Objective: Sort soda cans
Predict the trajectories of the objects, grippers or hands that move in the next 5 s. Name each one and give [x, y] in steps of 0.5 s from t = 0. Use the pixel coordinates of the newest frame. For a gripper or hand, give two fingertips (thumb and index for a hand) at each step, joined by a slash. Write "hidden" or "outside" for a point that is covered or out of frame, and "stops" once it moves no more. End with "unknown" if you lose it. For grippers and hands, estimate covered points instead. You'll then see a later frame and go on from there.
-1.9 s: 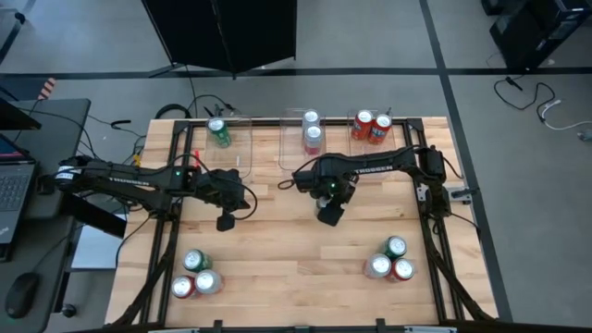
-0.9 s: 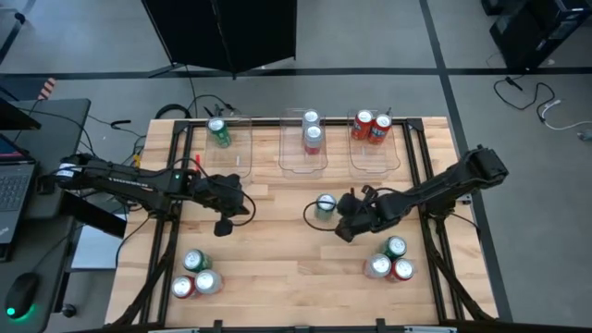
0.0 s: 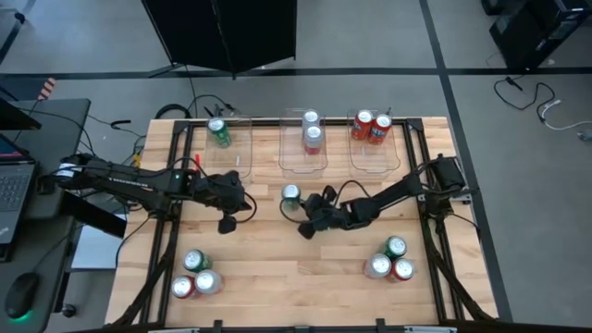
green soda can: [290, 197] [278, 200] [265, 203] [254, 206] [253, 208] [253, 207] [254, 206] [256, 208] hidden hidden [240, 134]
robot's left gripper: [251, 208]/[251, 208] [254, 204]/[254, 204] [249, 200]/[249, 201] [249, 197]/[250, 206] [248, 191]/[249, 210] [248, 188]/[247, 208] [253, 190]/[252, 210] [251, 194]/[248, 211] [243, 186]/[240, 203] [245, 157]/[241, 176] [236, 122]/[236, 140]
robot's right gripper: [301, 205]/[301, 205] [299, 194]/[299, 194] [282, 198]/[282, 198] [263, 202]/[263, 202] [263, 206]/[263, 206] [262, 207]/[262, 207] [262, 208]/[262, 208] [262, 209]/[262, 209] [267, 223]/[267, 223] [272, 235]/[272, 235] [272, 235]/[272, 235]

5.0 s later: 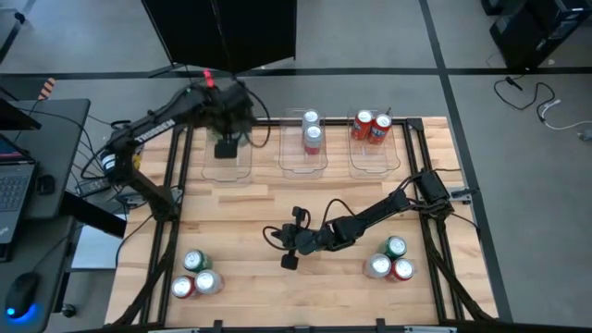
human hand: outside [200, 322]/[198, 308] [195, 314]/[198, 297] [193, 312]/[197, 295] [192, 311]/[196, 293] outside outside outside outside outside outside
robot's left gripper: [236, 122]/[236, 140] [238, 113]/[240, 129] [240, 114]/[242, 128] [239, 118]/[241, 132] [235, 112]/[239, 130] [231, 108]/[236, 127] [239, 112]/[243, 127] [257, 154]/[256, 159] [261, 170]/[261, 170] [260, 183]/[260, 183] [280, 198]/[280, 198]
robot's right gripper: [272, 235]/[272, 235] [272, 235]/[272, 235] [272, 233]/[272, 233] [272, 233]/[272, 233] [271, 233]/[271, 233] [271, 232]/[271, 232] [272, 230]/[272, 228] [274, 227]/[275, 226] [275, 227]/[275, 227] [277, 227]/[277, 227] [298, 242]/[298, 241]

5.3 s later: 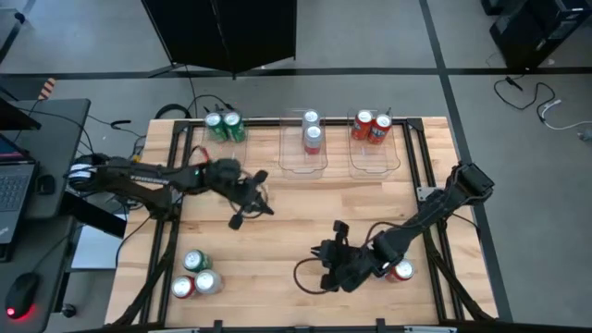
green soda can: hidden hidden hidden [392, 248] hidden hidden hidden hidden hidden [408, 236] [408, 237]
robot's left gripper: [273, 213]/[273, 213] [263, 234]/[263, 234] [254, 248]/[254, 248] [251, 251]/[251, 251] stops
robot's right gripper: [312, 252]/[312, 251] [321, 260]/[322, 250] [307, 265]/[309, 248] [347, 269]/[352, 249] [366, 269]/[375, 248] [373, 275]/[382, 255] [375, 270]/[382, 252] [378, 247]/[387, 232] [376, 238]/[386, 224] [374, 221]/[384, 208] [375, 220]/[384, 209]

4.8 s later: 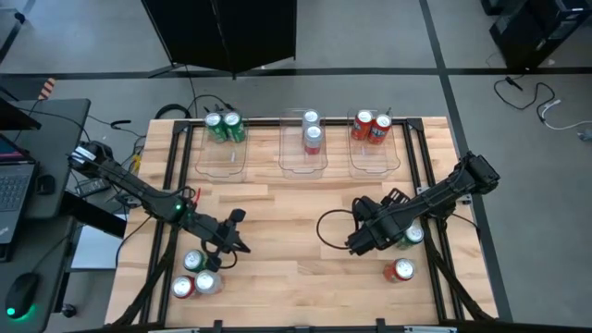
silver soda can: hidden hidden hidden hidden [376, 224] [351, 220] [311, 213] [296, 201] [285, 198] [272, 196] [272, 196]
robot's left gripper: [250, 252]/[250, 252] [248, 255]/[248, 255] [248, 255]/[248, 255] [248, 255]/[248, 255] [248, 255]/[248, 255] [248, 255]/[248, 255] [248, 255]/[248, 255] [256, 246]/[256, 246] [263, 220]/[263, 220] [258, 196]/[258, 196] [250, 183]/[250, 183]
robot's right gripper: [374, 221]/[384, 208] [379, 217]/[381, 214] [359, 230]/[360, 227] [345, 231]/[350, 212] [351, 236]/[355, 216] [352, 236]/[355, 221] [310, 228]/[313, 214] [296, 207]/[301, 194] [283, 203]/[288, 190] [271, 202]/[276, 189] [270, 201]/[277, 185]

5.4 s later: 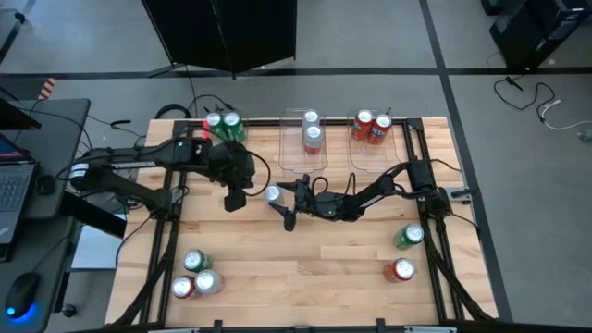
silver soda can: [273, 196] [274, 198] [275, 199] [276, 201] [276, 201] [277, 195] [279, 186] [280, 167] [281, 148] [283, 131] [285, 121]
robot's left gripper: [253, 185]/[253, 186] [255, 184]/[255, 185] [265, 189]/[264, 201] [266, 181]/[265, 200] [265, 190]/[266, 207] [270, 180]/[273, 199] [272, 185]/[274, 203] [276, 179]/[277, 194] [281, 144]/[283, 160] [273, 111]/[273, 126] [280, 111]/[279, 125]
robot's right gripper: [269, 202]/[277, 185] [277, 210]/[284, 189] [300, 223]/[307, 199] stops

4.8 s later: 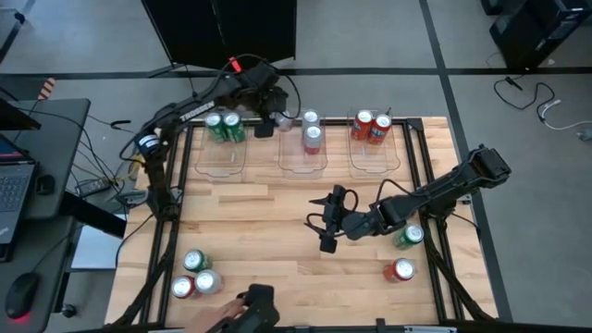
human hand: [244, 312]/[243, 299] [255, 300]/[254, 289] [258, 294]/[256, 283] [257, 295]/[256, 284] [257, 295]/[255, 284] [259, 291]/[256, 279] [256, 299]/[254, 287] [241, 319]/[239, 307] outside outside outside
robot's left gripper: [277, 109]/[276, 123] [284, 110]/[282, 123] [283, 112]/[282, 126] [283, 111]/[283, 127] [283, 116]/[283, 130] [283, 108]/[283, 124] [279, 103]/[280, 119] [284, 119]/[284, 120] [288, 122]/[288, 122] [278, 141]/[278, 141] [256, 171]/[256, 171]
robot's right gripper: [305, 224]/[310, 203] [303, 219]/[308, 200] [303, 219]/[308, 200] [303, 219]/[308, 200] [302, 219]/[307, 200] [302, 220]/[307, 199] [302, 220]/[307, 199] [308, 220]/[310, 211] [313, 215]/[313, 214] [322, 226]/[322, 226] [345, 244]/[346, 242]

